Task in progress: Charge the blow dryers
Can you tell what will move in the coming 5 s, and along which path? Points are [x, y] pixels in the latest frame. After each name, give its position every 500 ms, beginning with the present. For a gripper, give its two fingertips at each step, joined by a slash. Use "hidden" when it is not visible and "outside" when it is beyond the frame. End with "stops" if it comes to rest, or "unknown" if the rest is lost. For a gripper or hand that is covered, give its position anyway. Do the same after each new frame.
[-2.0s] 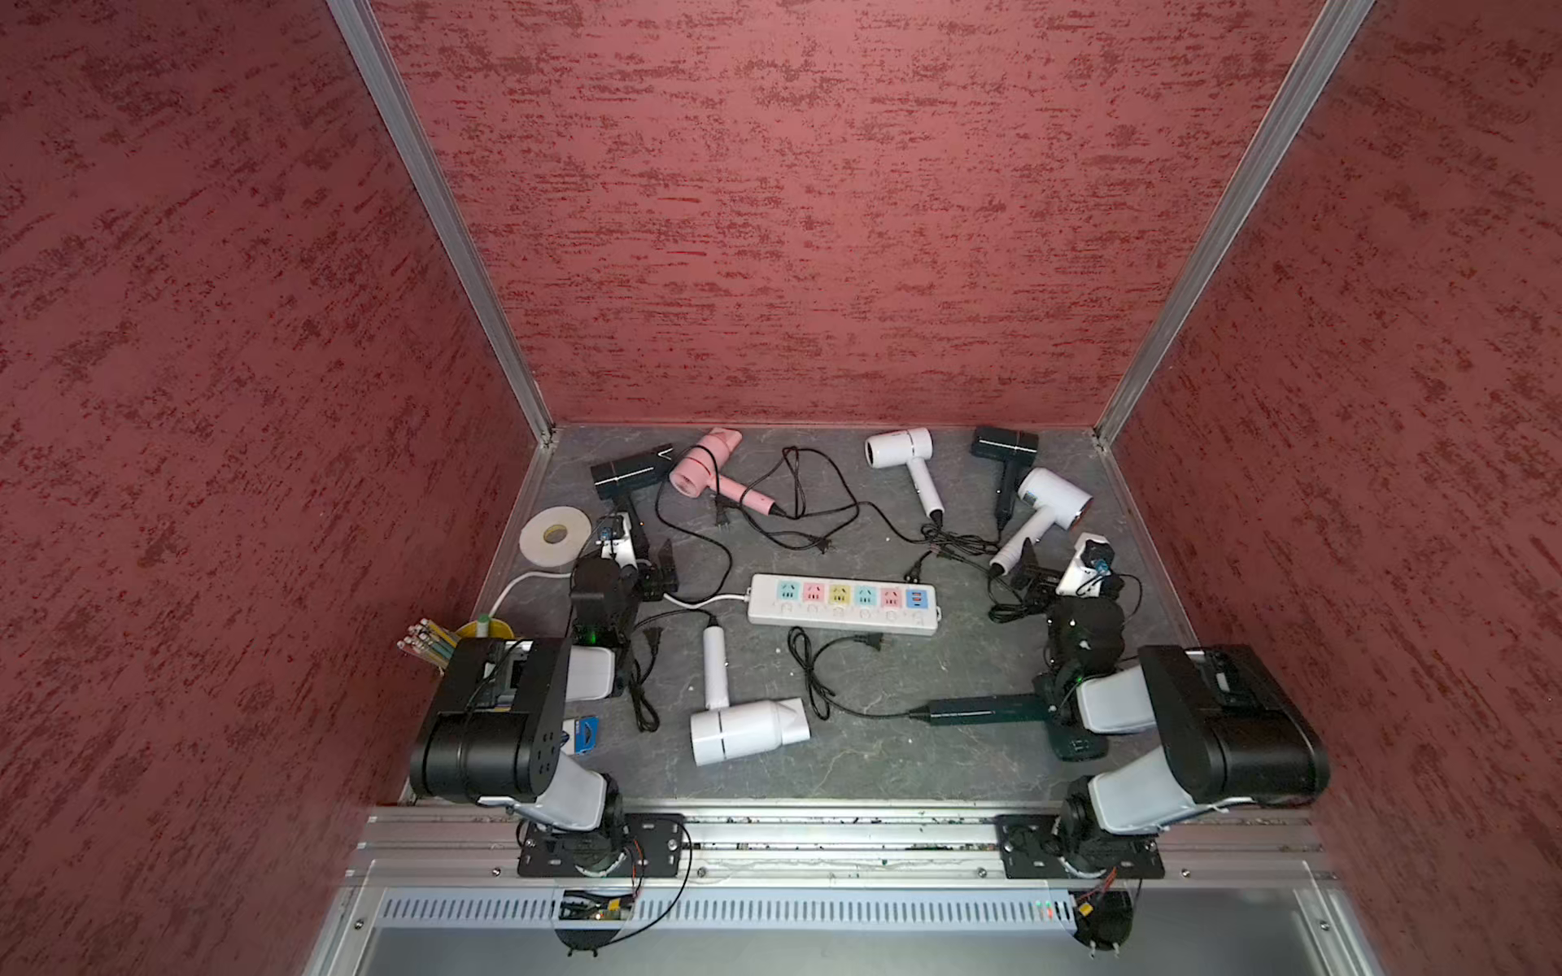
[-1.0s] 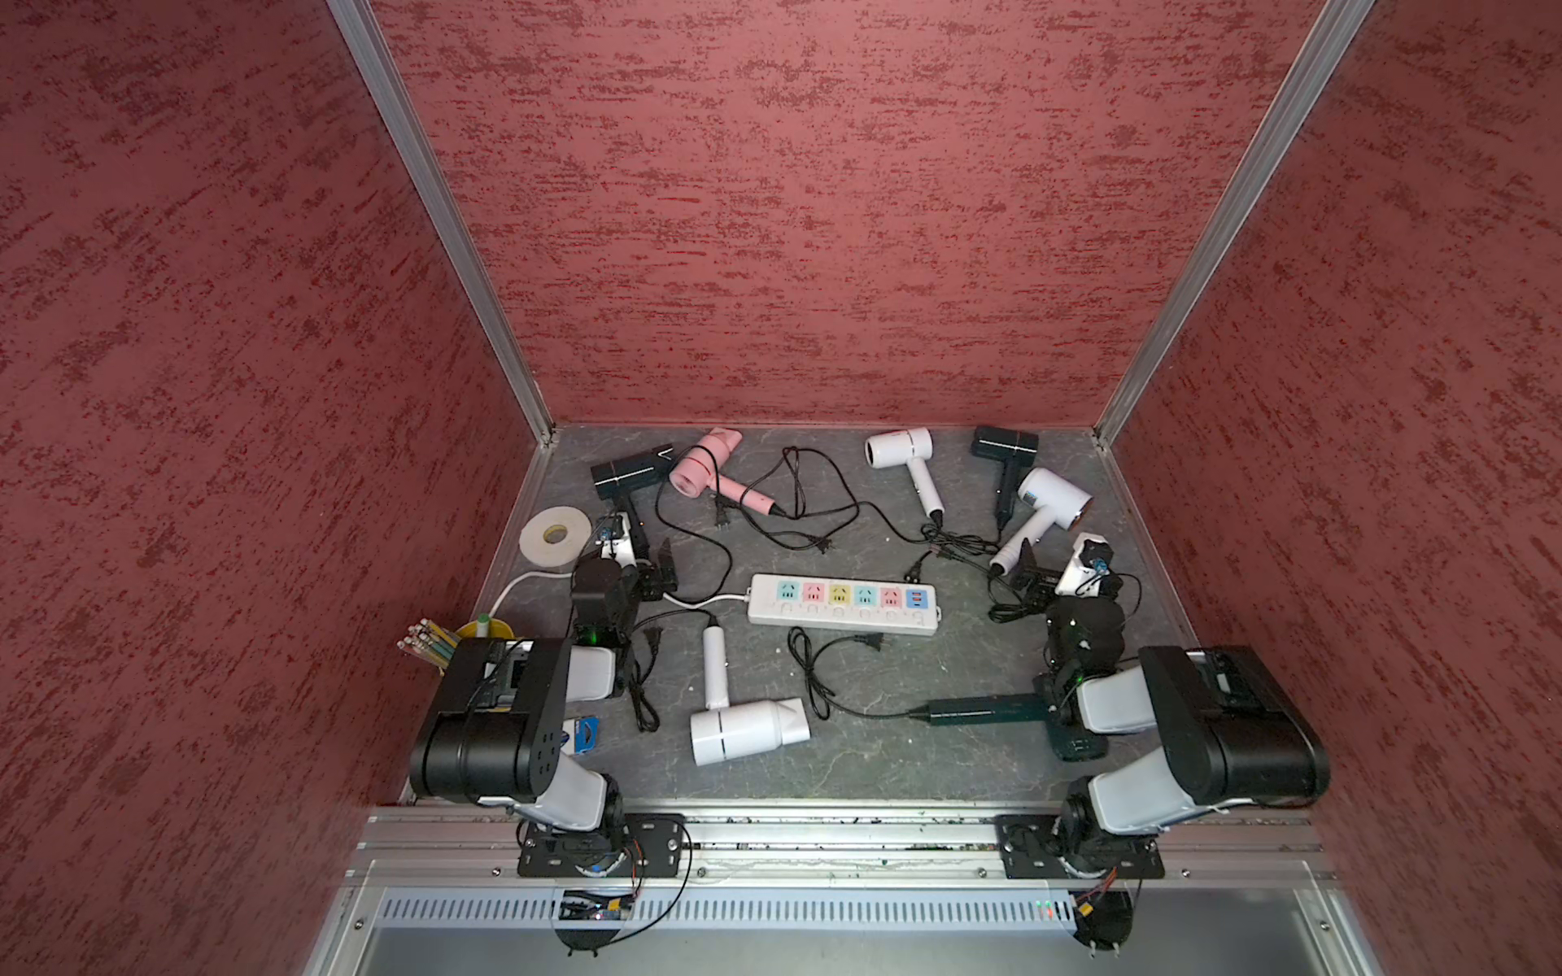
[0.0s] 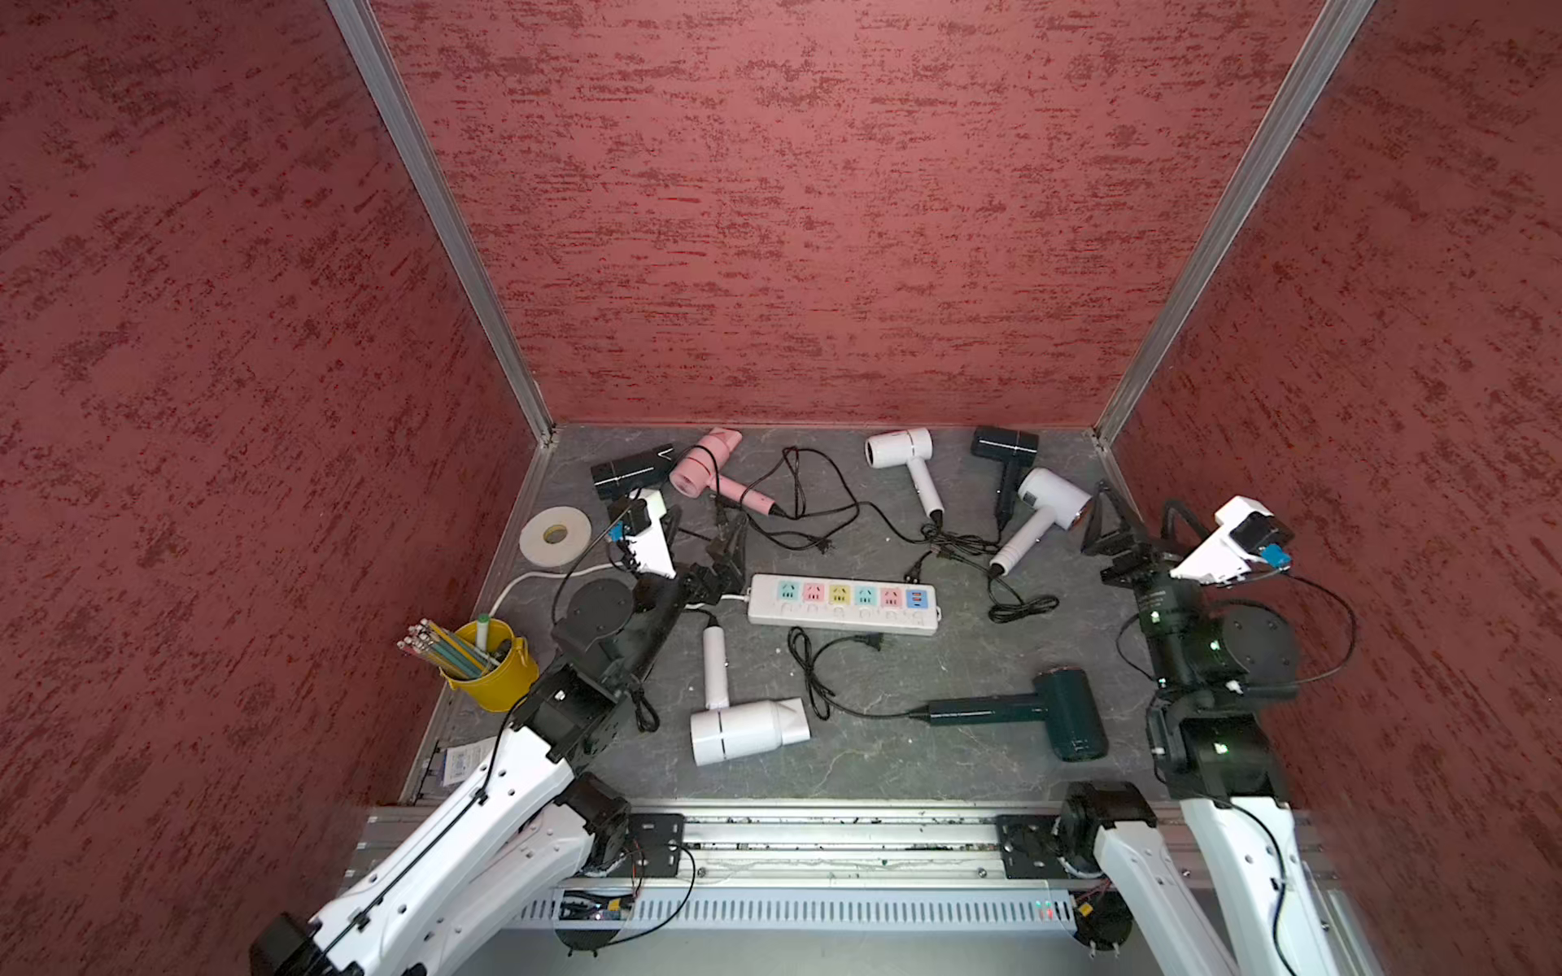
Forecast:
robot's left gripper: [682, 508]/[744, 516] [684, 561]/[741, 562] [688, 576]/[738, 563] [714, 577]/[764, 568] stops
robot's right gripper: [1098, 482]/[1160, 498] [1033, 519]/[1083, 547] [1004, 524]/[1054, 554] [995, 542]/[1035, 561] [1018, 551]/[1046, 565] [1039, 541]/[1078, 559] [993, 529]/[1027, 540] [985, 551]/[1018, 554] [984, 562]/[1015, 563] [987, 561]/[1008, 561] [997, 551]/[1005, 551]

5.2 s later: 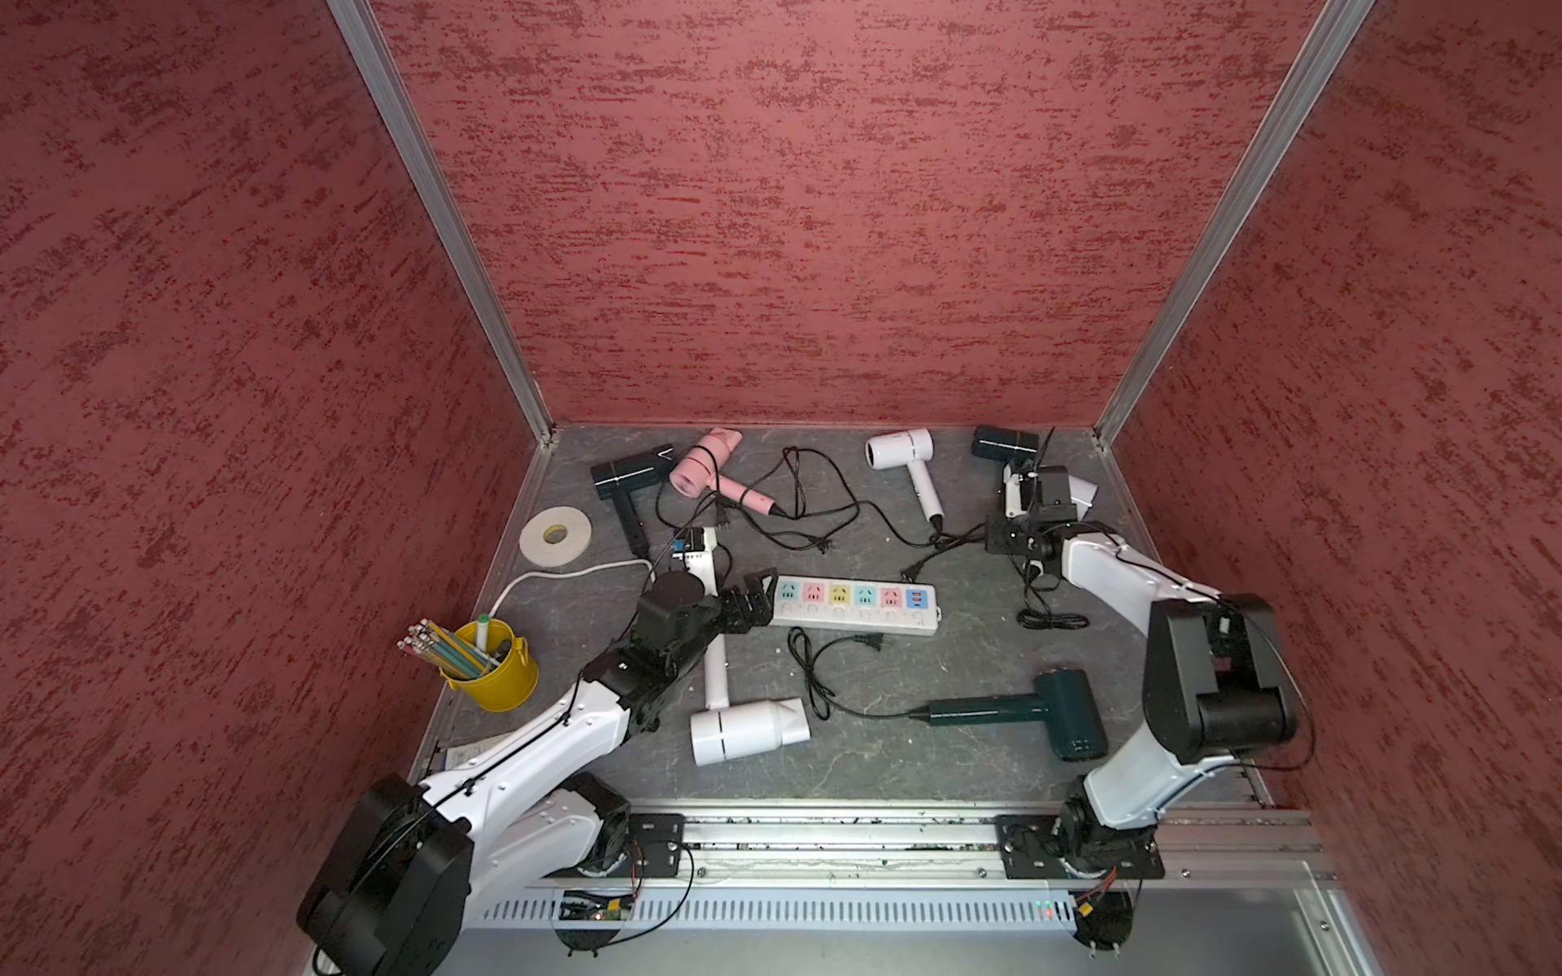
robot's left gripper: [724, 575]/[776, 573] [757, 564]/[806, 568] [778, 559]/[828, 565] [779, 559]/[829, 568] [777, 558]/[828, 567] [777, 558]/[828, 567] [790, 562]/[840, 572] [859, 526]/[902, 533] [862, 539]/[904, 542] stops
robot's right gripper: [995, 529]/[1003, 529] [988, 504]/[994, 505] [964, 546]/[981, 551] [968, 564]/[991, 568] [957, 577]/[983, 578] [964, 580]/[977, 580] [966, 550]/[976, 550] [958, 526]/[969, 526] [965, 571]/[985, 570] [956, 574]/[987, 570] [966, 567]/[973, 566]

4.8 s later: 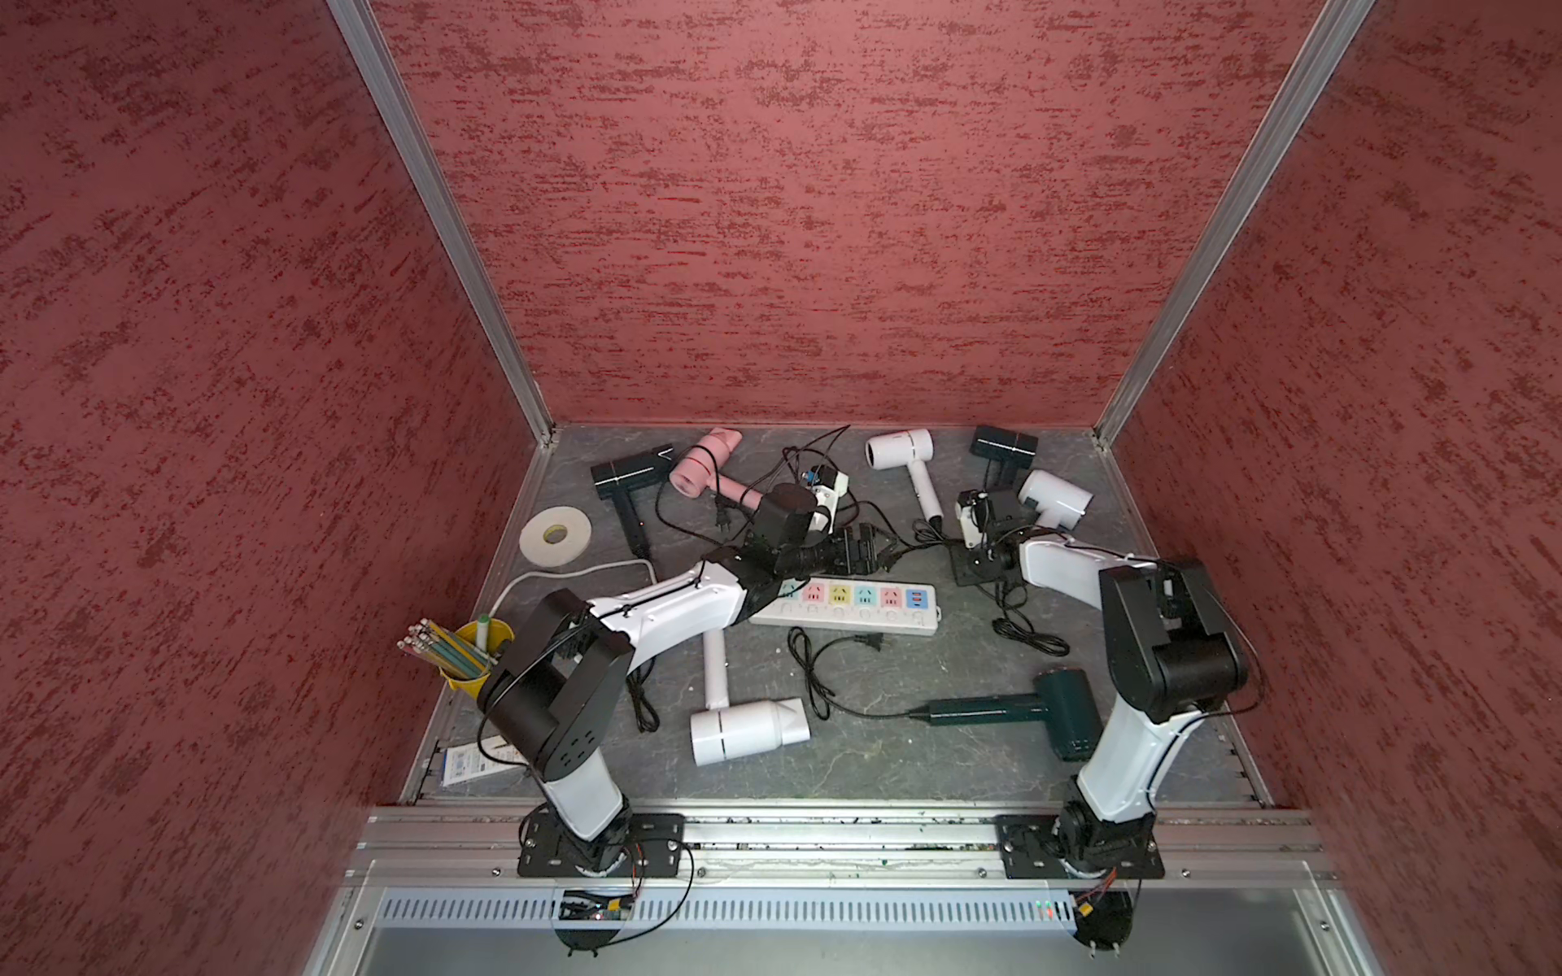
robot's left gripper: [854, 540]/[896, 541] [863, 545]/[904, 546] [933, 541]/[970, 549] [968, 520]/[1002, 529] [978, 524]/[1001, 531] [985, 529]/[1003, 535] [985, 533]/[1001, 540] [984, 553]/[996, 560] [995, 556]/[997, 557] [971, 539]/[972, 539] [969, 518]/[971, 517]
robot's right gripper: [965, 566]/[970, 565] [969, 542]/[975, 541] [981, 515]/[987, 515] [990, 502]/[994, 502] [988, 505]/[991, 506] [989, 510]/[992, 511] [989, 515]/[992, 517] [973, 519]/[975, 520] [973, 517]/[979, 519] [985, 540]/[1002, 542] [965, 552]/[989, 549]

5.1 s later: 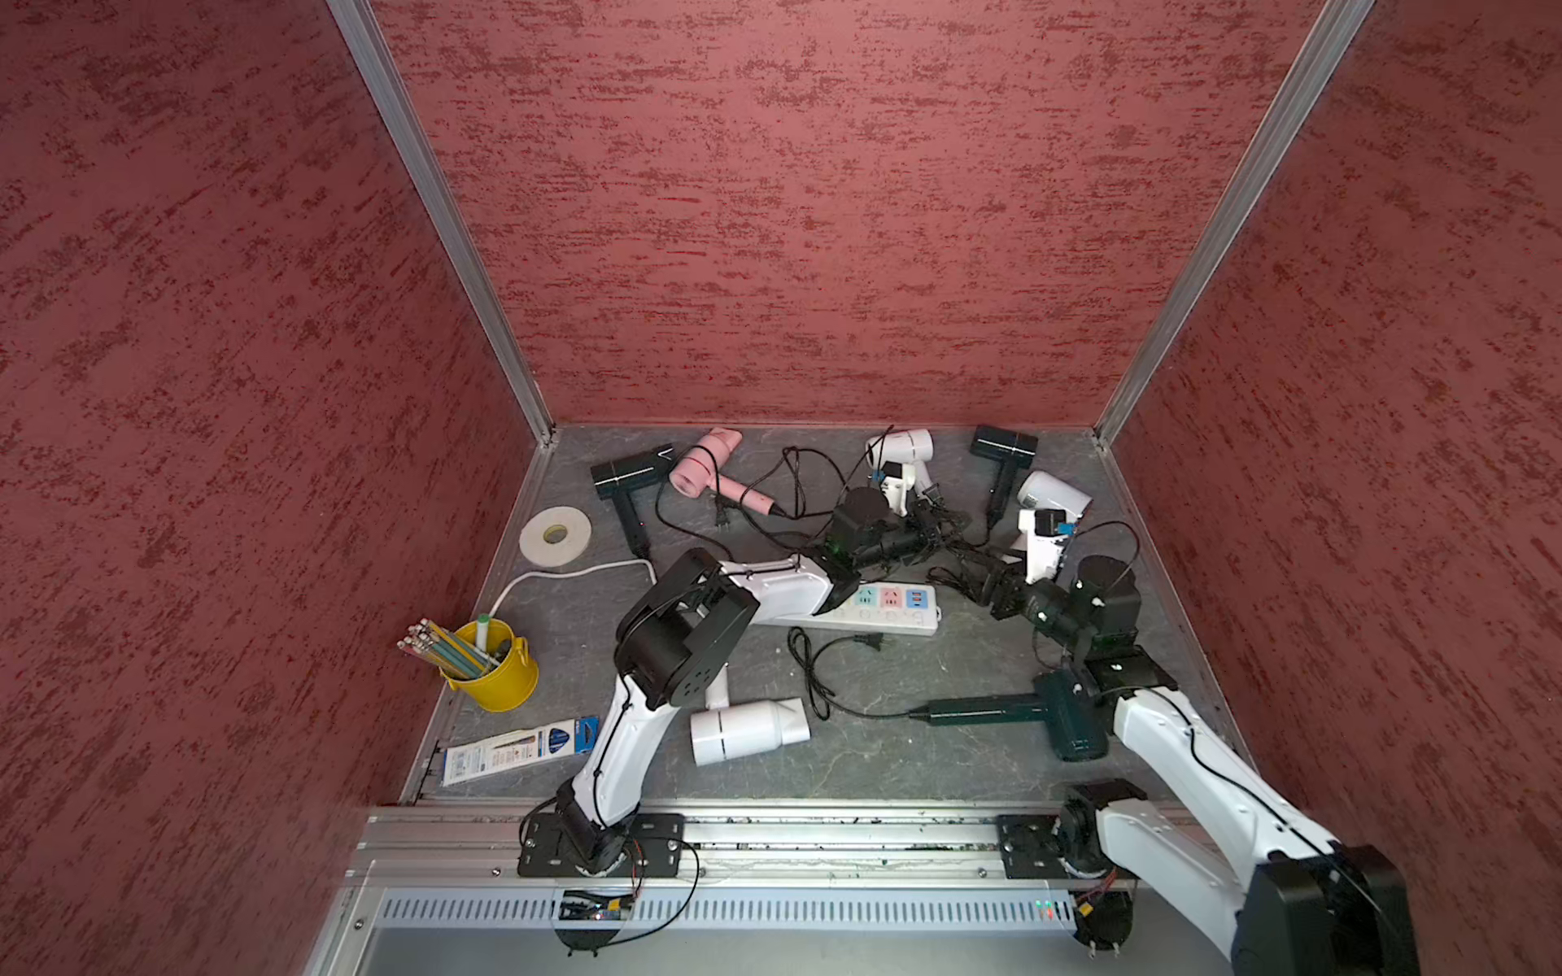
white power strip: [844, 603] [844, 603] [844, 603] [844, 603] [844, 603] [844, 603] [844, 603] [864, 598] [880, 595] stops
robot's left gripper: [969, 519]/[970, 518] [970, 527]/[971, 525] [971, 527]/[973, 525] [938, 549]/[957, 523] [807, 564]/[845, 539] [731, 610]/[778, 585] [750, 602]/[798, 580] [757, 594]/[807, 577] [792, 602]/[842, 592] [789, 588]/[840, 577] [838, 541]/[876, 527]
robot's right gripper: [958, 554]/[983, 549] [961, 556]/[982, 552] [961, 549]/[971, 546] [983, 538]/[985, 538] [1007, 531]/[1009, 531] [1002, 528]/[1004, 529] [1001, 529]/[1003, 529] [1001, 529]/[1003, 529] [1004, 526]/[1006, 526] [990, 531]/[991, 530] [955, 559]/[956, 558]

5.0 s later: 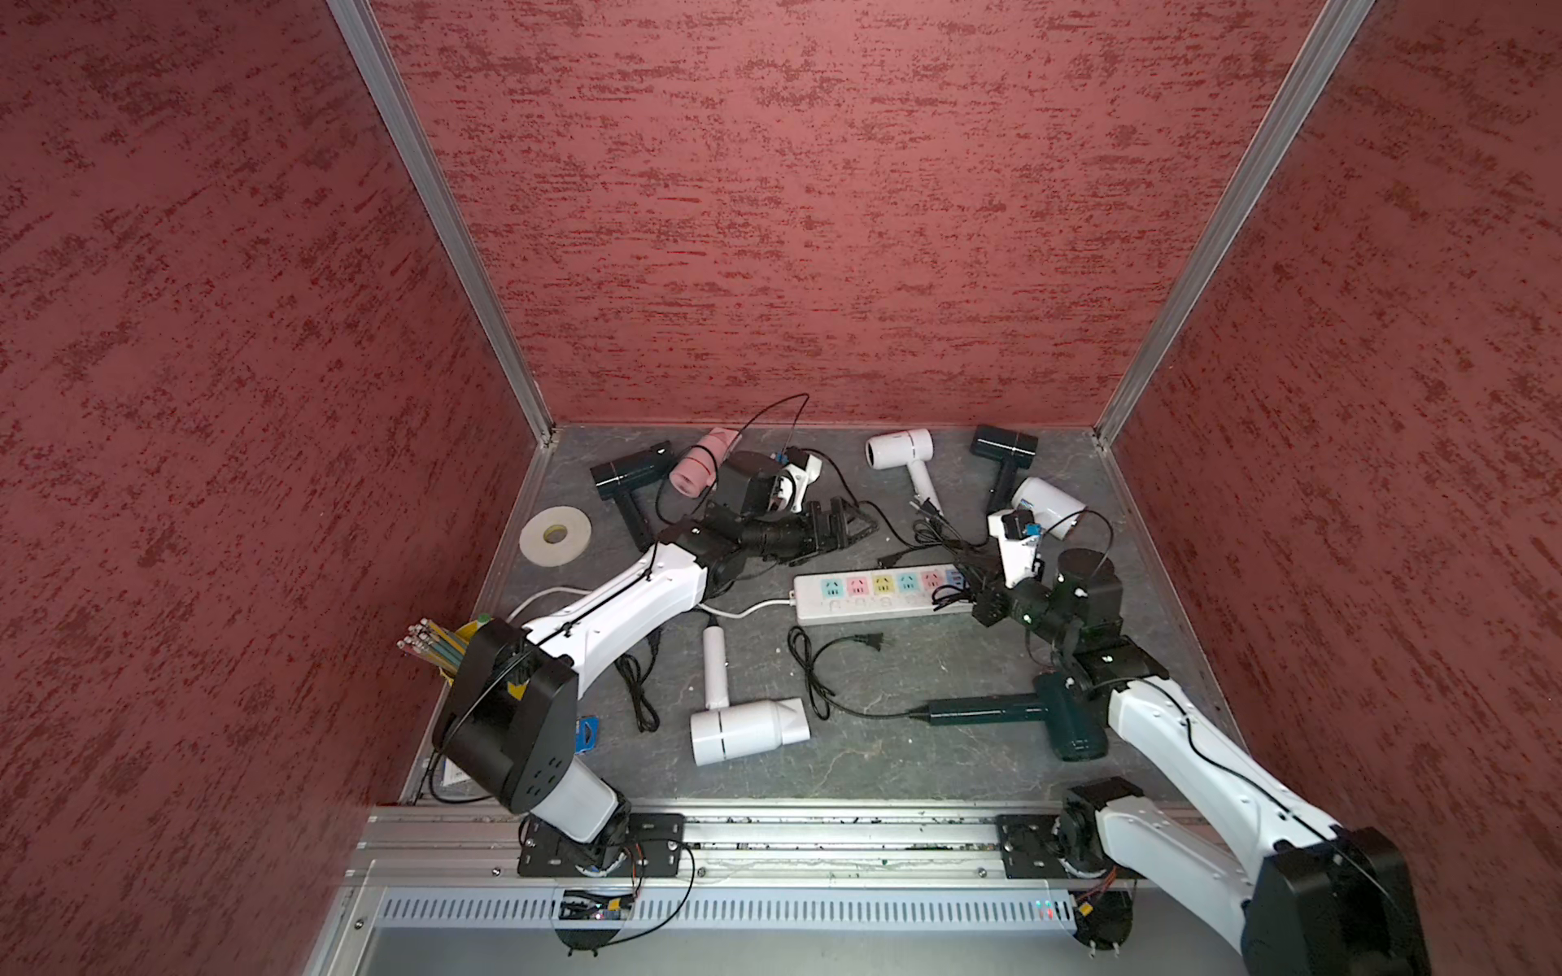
robot's left gripper: [838, 541]/[876, 527] [890, 525]/[912, 511] [904, 525]/[914, 517] [910, 521]/[915, 516] [913, 537]/[917, 531] [924, 554]/[927, 546] [931, 576]/[933, 566] stops
robot's right gripper: [955, 559]/[956, 558] [940, 570]/[941, 569] [939, 570]/[940, 569] [939, 570]/[941, 569] [936, 570]/[958, 559] [929, 601]/[937, 595] [936, 584]/[943, 583] stops

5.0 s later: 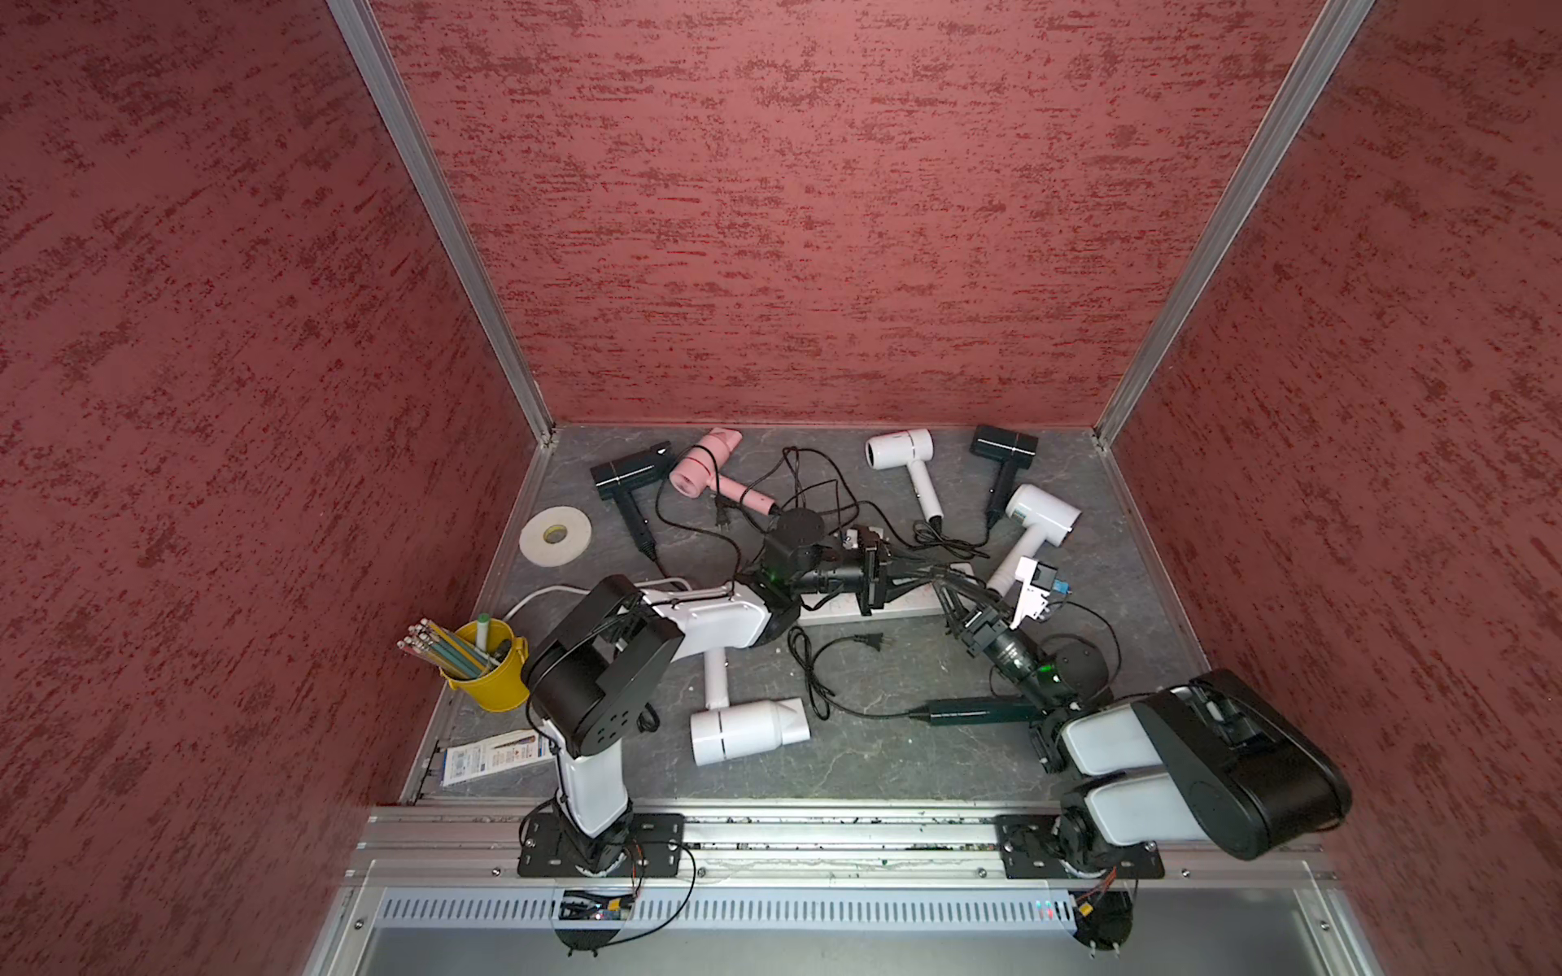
robot's left gripper: [936, 575]/[937, 564] [932, 578]/[933, 567] [932, 578]/[933, 568] [933, 578]/[934, 568] [932, 576]/[933, 566] [898, 587]/[906, 533] [816, 540]/[855, 512] [743, 554]/[801, 548] [726, 558]/[785, 555] stops
robot's right gripper: [940, 578]/[947, 575] [940, 580]/[947, 574] [938, 575]/[944, 570] [936, 569]/[941, 565] [939, 567]/[941, 566] [962, 546]/[965, 544] [951, 526]/[957, 526] [947, 553]/[954, 554] [944, 569]/[951, 569] stops

